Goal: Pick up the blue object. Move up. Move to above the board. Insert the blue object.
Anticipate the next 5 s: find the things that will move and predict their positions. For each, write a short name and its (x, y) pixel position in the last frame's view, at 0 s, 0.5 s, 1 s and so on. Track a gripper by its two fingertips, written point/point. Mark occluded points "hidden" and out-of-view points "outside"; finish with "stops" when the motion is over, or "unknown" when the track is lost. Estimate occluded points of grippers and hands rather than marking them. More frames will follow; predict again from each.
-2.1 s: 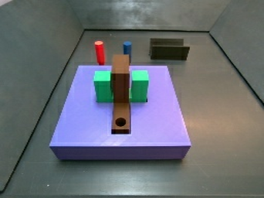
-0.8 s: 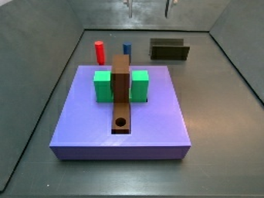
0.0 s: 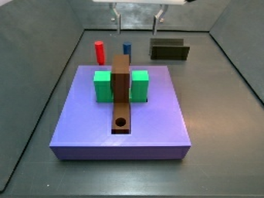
blue hexagonal peg: (127, 52) (127, 52) (127, 52) (127, 52) (127, 52) (127, 52) (126, 51) (127, 52) (126, 41) (127, 34) hidden
gripper: (153, 33)/(120, 32) (147, 39)/(114, 38) (143, 46)/(112, 46) (142, 54)/(112, 54) (142, 57)/(112, 56) (134, 57)/(121, 56) (132, 56)/(118, 55) (133, 56)/(119, 56) (133, 45)/(119, 45) outside outside

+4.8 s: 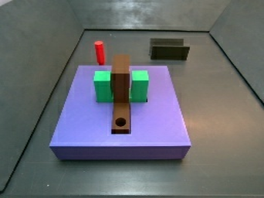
blue hexagonal peg: hidden hidden hidden (151, 3) (146, 42) (138, 71) (131, 83) (127, 91) (121, 96) (119, 98) (121, 103)
gripper: outside outside outside outside (160, 35)/(127, 35) (152, 73)/(123, 72) (143, 84)/(116, 83) (138, 92)/(113, 91) (132, 96)/(108, 95) (131, 97)/(107, 96) (133, 102)/(110, 101)

